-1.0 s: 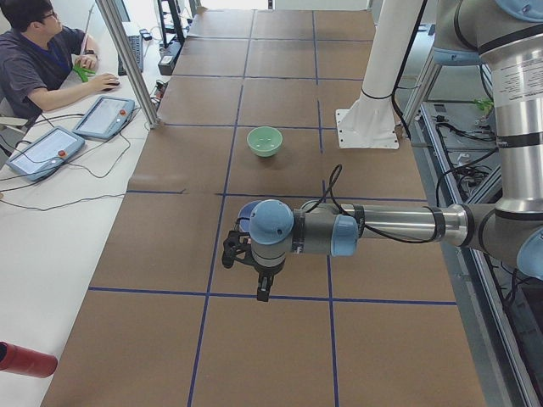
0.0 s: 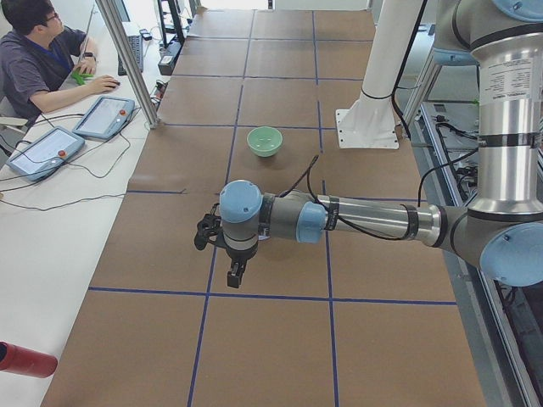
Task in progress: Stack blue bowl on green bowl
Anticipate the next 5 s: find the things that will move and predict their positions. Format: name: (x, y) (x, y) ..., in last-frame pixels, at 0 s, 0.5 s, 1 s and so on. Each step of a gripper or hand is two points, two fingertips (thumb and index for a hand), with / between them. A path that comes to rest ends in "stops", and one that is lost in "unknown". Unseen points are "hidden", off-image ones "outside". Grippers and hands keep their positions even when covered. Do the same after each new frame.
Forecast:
blue bowl: (256, 220) (256, 220) (256, 220) (256, 217) (256, 204) (256, 191) (259, 170) (262, 150) (265, 137) stops
robot gripper: (232, 287)/(237, 272) (242, 269)/(245, 255) (251, 252)/(252, 240) (256, 244)/(257, 232) (259, 227)/(259, 219) (262, 210)/(262, 205) (267, 186)/(266, 182) (273, 162)/(271, 159) (277, 147)/(275, 144) (275, 148)/(272, 142) (271, 152)/(268, 144)
hand on the left: (75, 68)/(81, 74) (75, 67)/(81, 73) (75, 67)/(81, 73) (75, 66)/(81, 72) (75, 62)/(80, 69) (75, 58)/(80, 66) (75, 57)/(80, 65) (76, 57)/(81, 65) (76, 57)/(81, 64) (80, 56)/(86, 63) (84, 56)/(90, 62)

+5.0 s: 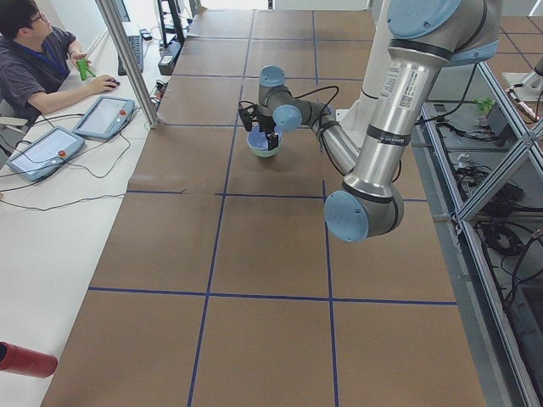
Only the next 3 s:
robot gripper: (272, 149)/(269, 141) (249, 193)/(251, 183) (251, 246)/(254, 234) (256, 301)/(259, 286) stops
hand on the left: (84, 56)/(90, 62) (83, 58)/(89, 63) (79, 60)/(83, 66) (74, 62)/(77, 69) stops

